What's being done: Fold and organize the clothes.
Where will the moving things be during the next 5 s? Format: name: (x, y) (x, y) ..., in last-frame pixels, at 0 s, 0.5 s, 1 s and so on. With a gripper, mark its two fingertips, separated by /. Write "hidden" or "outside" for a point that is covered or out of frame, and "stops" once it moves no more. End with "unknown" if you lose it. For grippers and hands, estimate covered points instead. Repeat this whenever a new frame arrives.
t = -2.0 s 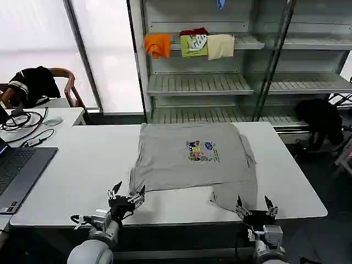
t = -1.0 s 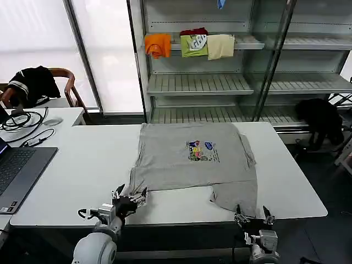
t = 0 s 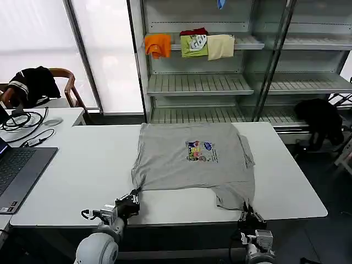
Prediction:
gray printed T-shirt: (195, 160) (195, 158) (192, 152) (191, 146) stops
robot's left gripper: (139, 190)/(140, 190) (135, 181)/(135, 181) (133, 164)/(134, 164) (137, 148)/(137, 148) (139, 141)/(139, 141) (140, 140)/(140, 140) (141, 145)/(141, 145) (134, 145)/(150, 147) (134, 149)/(150, 151) (131, 153)/(148, 155) (131, 156)/(147, 158)
robot's right gripper: (244, 202)/(244, 202) (246, 184)/(246, 184) (244, 158)/(244, 158) (237, 133)/(237, 133) (232, 125)/(232, 125) (233, 126)/(233, 126) (233, 131)/(233, 131) (222, 135)/(239, 135) (225, 143)/(242, 143) (235, 144)/(253, 144) (243, 152)/(262, 152)

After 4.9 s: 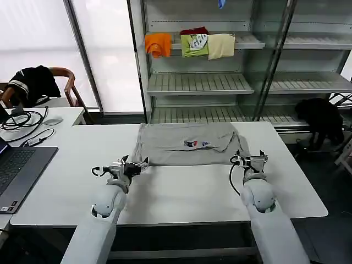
gray printed T-shirt: (191, 144) (191, 144) (191, 144) (192, 145) (192, 147) (191, 152) (189, 164) (188, 176) (187, 181) stops
robot's left gripper: (131, 156)/(148, 158) (130, 157)/(145, 158) (139, 163)/(140, 163) (140, 164)/(140, 164) (138, 166)/(138, 166) (131, 169)/(131, 169) (120, 188)/(121, 188) (115, 205)/(116, 205) (104, 205)/(125, 206) (97, 185)/(120, 186) (105, 148)/(125, 152)
robot's right gripper: (242, 150)/(261, 150) (242, 154)/(261, 154) (242, 161)/(254, 161) (246, 163)/(246, 163) (248, 162)/(248, 162) (251, 164)/(251, 164) (255, 185)/(255, 185) (254, 202)/(256, 202) (247, 205)/(270, 207) (256, 181)/(280, 185) (248, 133)/(268, 134)

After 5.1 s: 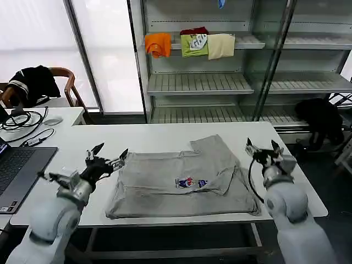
robot's left gripper: (109, 142)/(129, 147) (121, 136)/(138, 139) (126, 146)/(141, 148) (123, 150)/(139, 153) (122, 152)/(137, 154) (128, 154)/(129, 155) (134, 156)/(135, 156) (134, 153)/(134, 153) (130, 151)/(131, 151) (128, 156)/(128, 157) (129, 170)/(129, 170)
robot's right gripper: (243, 125)/(263, 125) (222, 111)/(239, 110) (216, 124)/(231, 122) (211, 132)/(226, 130) (210, 135)/(225, 133) (216, 137)/(217, 137) (219, 140)/(219, 140) (218, 135)/(218, 135) (221, 127)/(221, 127) (226, 135)/(226, 135) (233, 160)/(233, 160)

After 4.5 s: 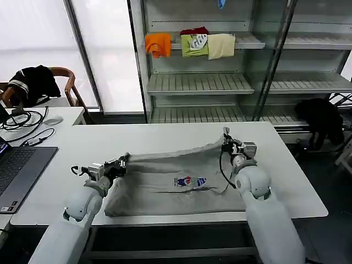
gray printed T-shirt: (185, 180) (184, 186) (184, 192) (184, 192) (184, 192) (184, 192) (184, 192) (183, 192) (173, 191) (128, 186) (88, 181)
robot's left gripper: (128, 156)/(128, 157) (129, 170)/(129, 170) (131, 176)/(131, 176) (120, 174)/(136, 179) (114, 168)/(132, 171) (112, 175)/(127, 175) (114, 184)/(126, 183) (122, 187)/(122, 187) (114, 179)/(114, 179) (63, 166)/(63, 166) (25, 150)/(25, 150)
robot's right gripper: (226, 135)/(226, 135) (233, 160)/(233, 160) (239, 181)/(239, 181) (231, 185)/(250, 186) (246, 169)/(267, 170) (250, 160)/(272, 161) (251, 158)/(273, 158) (253, 154)/(276, 154) (256, 152)/(279, 153) (256, 149)/(279, 150) (260, 151)/(283, 152)

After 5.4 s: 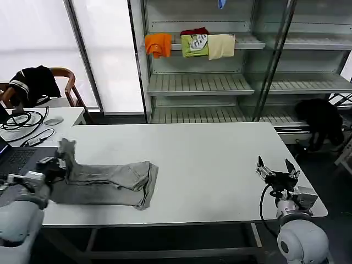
gray printed T-shirt: (98, 182) (115, 184) (117, 184) (119, 184) (119, 184) (119, 184) (119, 184) (119, 184) (121, 184) (120, 183) (102, 181)
robot's left gripper: (69, 152)/(69, 152) (116, 167)/(117, 167) (133, 165)/(134, 166) (144, 165)/(148, 167) (148, 168)/(165, 175) (132, 153)/(149, 154) (90, 163)/(108, 160) (83, 176)/(101, 172) (96, 179)/(98, 179) (100, 178)/(100, 178) (85, 173)/(85, 173)
robot's right gripper: (261, 156)/(284, 158) (261, 165)/(284, 168) (258, 171)/(280, 173) (254, 174)/(276, 177) (254, 174)/(276, 177) (248, 170)/(269, 171) (242, 164)/(264, 165) (241, 165)/(261, 166) (240, 166)/(261, 167) (240, 166)/(261, 167) (240, 163)/(261, 164)

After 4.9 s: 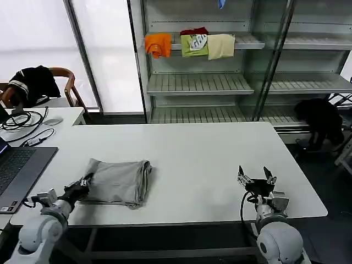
gray printed T-shirt: (114, 183) (54, 177) (49, 175) (94, 172) (126, 173) (146, 175) (146, 175) (146, 175) (146, 175) (148, 175) (156, 175)
robot's left gripper: (93, 174)/(93, 174) (31, 162)/(31, 162) (27, 158)/(27, 158) (100, 154)/(100, 154) (148, 159)/(166, 163) (172, 157)/(190, 161) (143, 151)/(162, 154) (102, 149)/(122, 151) (88, 152)/(109, 153) (85, 155)/(106, 155) (86, 155)/(107, 155)
robot's right gripper: (241, 164)/(262, 164) (239, 163)/(260, 163) (242, 165)/(263, 165) (244, 171)/(265, 171) (242, 171)/(263, 171) (235, 171)/(255, 171) (209, 168)/(226, 170) (178, 164)/(195, 166) (168, 169)/(185, 170) (173, 175)/(177, 175) (179, 174)/(179, 174)

